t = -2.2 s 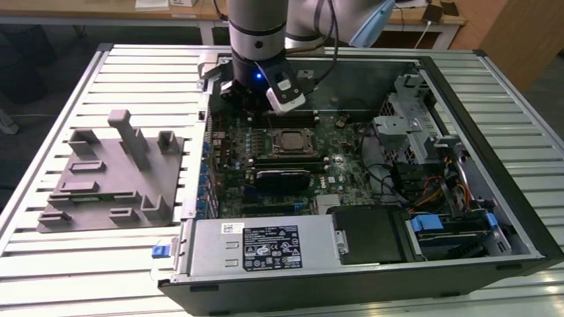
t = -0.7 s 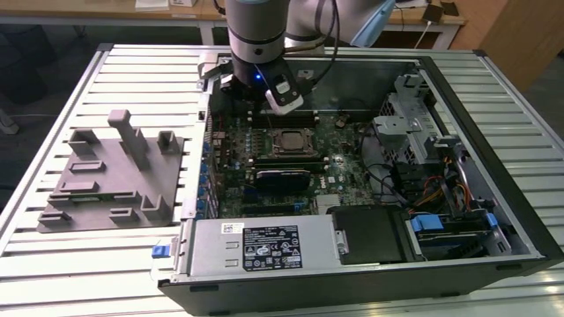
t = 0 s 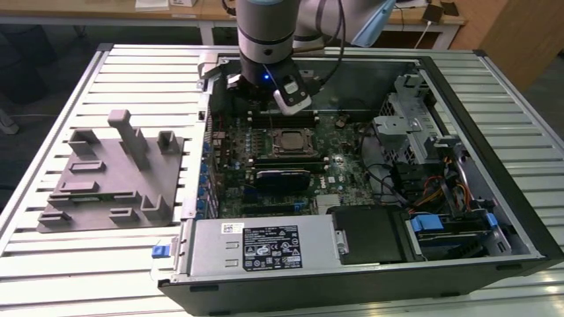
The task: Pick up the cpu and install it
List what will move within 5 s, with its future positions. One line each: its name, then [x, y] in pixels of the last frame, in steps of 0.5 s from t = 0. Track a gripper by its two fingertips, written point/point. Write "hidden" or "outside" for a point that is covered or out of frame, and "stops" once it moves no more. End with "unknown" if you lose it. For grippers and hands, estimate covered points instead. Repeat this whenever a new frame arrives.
metal CPU socket lever: [272, 119] [279, 121] [284, 122] stops
gripper: [263, 111]/[263, 111] [270, 111]/[270, 111] [277, 111]/[277, 111] [283, 112]/[282, 112] [283, 115]/[283, 115] [283, 115]/[283, 115] [286, 117]/[285, 117] [288, 119]/[288, 119] [291, 120]/[291, 120] stops

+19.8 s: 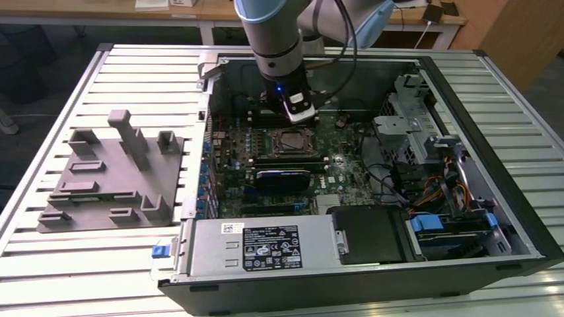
gripper: [296, 126]/[296, 126] [296, 125]/[296, 125] [296, 124]/[296, 124] [296, 124]/[296, 124] [296, 124]/[296, 124] [296, 121]/[296, 121] stops

